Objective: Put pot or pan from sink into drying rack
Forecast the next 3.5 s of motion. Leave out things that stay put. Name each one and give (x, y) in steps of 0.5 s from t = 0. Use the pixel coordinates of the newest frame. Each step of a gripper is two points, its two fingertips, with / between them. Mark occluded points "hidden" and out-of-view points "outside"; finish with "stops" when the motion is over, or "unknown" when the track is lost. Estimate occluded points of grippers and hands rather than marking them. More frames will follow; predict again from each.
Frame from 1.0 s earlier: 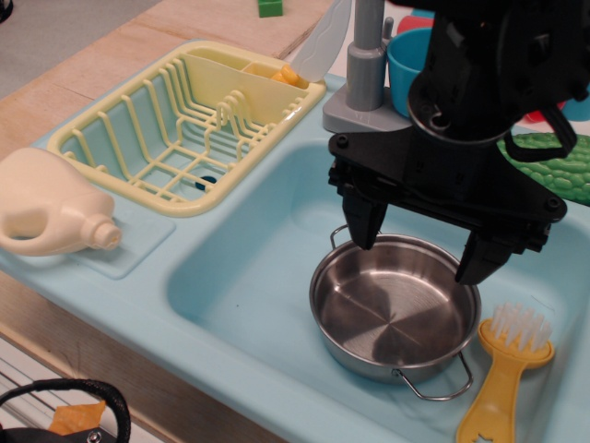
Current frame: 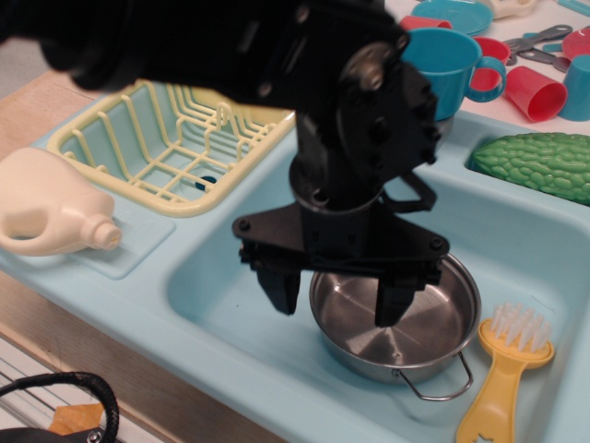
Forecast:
steel pot with handles: (395, 310) (404, 320) (419, 336) (397, 305) (314, 177) (229, 99) (173, 63) (177, 64)
yellow dish brush: (504, 374) (508, 370) (514, 365) stops
black robot gripper: (287, 312)/(385, 324) (300, 338)/(367, 345) (325, 351)/(346, 356) (300, 309)/(321, 313) (219, 186)/(239, 189) (142, 117)/(160, 121) (97, 85)/(115, 90) (107, 86)/(124, 90)

